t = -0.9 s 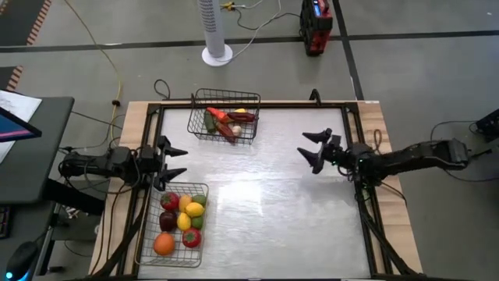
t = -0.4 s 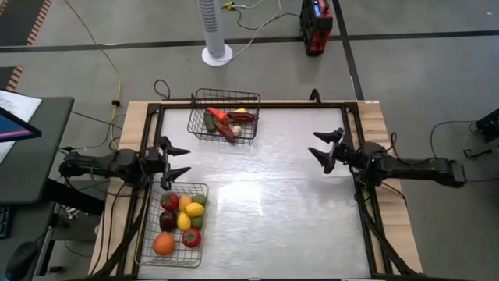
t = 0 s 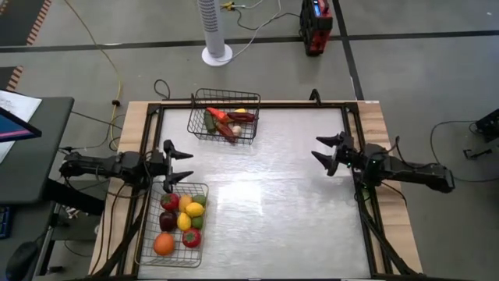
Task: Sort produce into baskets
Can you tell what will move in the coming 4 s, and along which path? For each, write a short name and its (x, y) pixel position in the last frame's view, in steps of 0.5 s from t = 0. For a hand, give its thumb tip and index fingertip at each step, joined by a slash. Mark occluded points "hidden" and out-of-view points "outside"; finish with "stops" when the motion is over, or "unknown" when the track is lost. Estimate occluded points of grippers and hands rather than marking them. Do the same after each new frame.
human hand: outside outside outside outside (1, 279)/(10, 272) (1, 264)/(17, 250) stops

